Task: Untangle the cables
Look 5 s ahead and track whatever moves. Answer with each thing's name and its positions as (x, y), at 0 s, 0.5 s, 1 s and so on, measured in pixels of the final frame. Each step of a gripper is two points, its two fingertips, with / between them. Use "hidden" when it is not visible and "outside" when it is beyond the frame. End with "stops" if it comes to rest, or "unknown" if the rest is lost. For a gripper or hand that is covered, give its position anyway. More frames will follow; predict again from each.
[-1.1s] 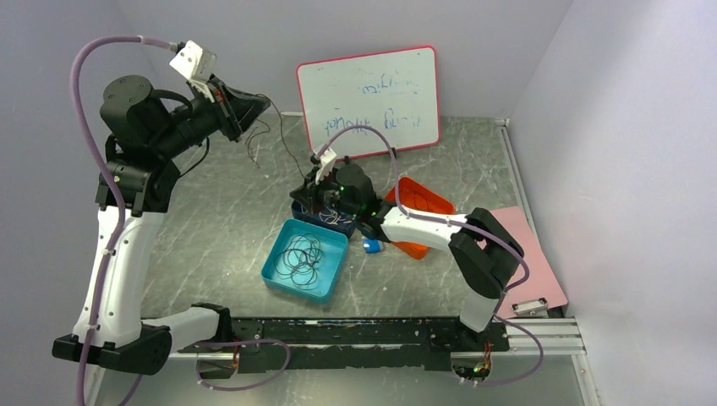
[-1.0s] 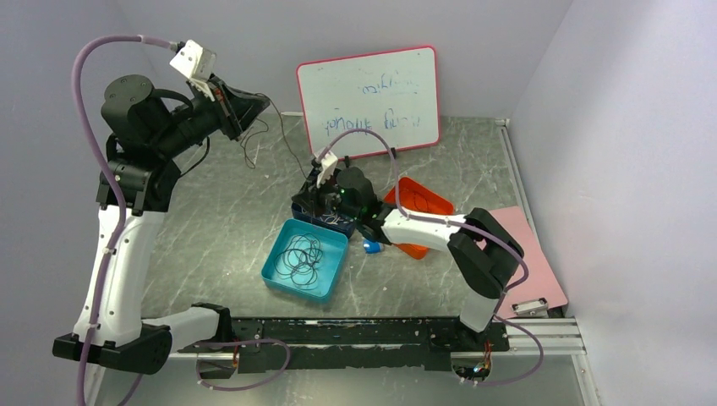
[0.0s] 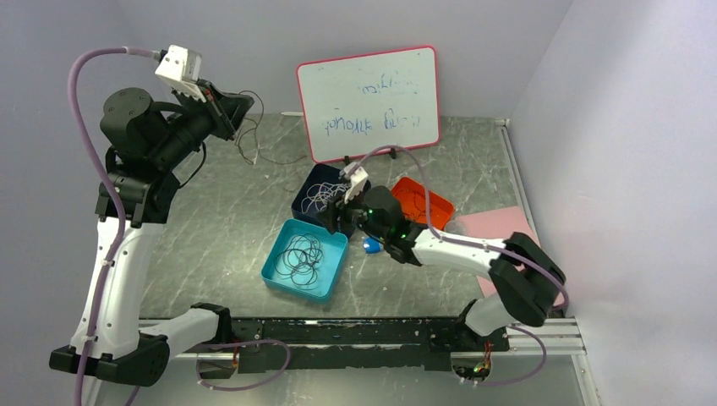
thin dark cable: (257, 137) (277, 175) (295, 235) (301, 259) stops
robot's left gripper: (253, 98)/(253, 98) (279, 142)/(280, 142) (307, 202)/(308, 202) (313, 235)/(313, 236) (312, 255)/(312, 255) (306, 238)/(318, 239) (294, 216)/(318, 218) (256, 165)/(291, 161) (220, 170)/(257, 160) (220, 174)/(257, 163) (210, 177)/(246, 163)
robot's right gripper: (315, 212)/(329, 203) (372, 168)/(397, 164) (377, 172)/(403, 168) (378, 175)/(403, 172) (373, 179)/(399, 175) (372, 180)/(397, 176) (374, 179)/(401, 176) (409, 162)/(447, 162) (439, 178)/(477, 180) (432, 174)/(470, 179) (444, 168)/(483, 176)

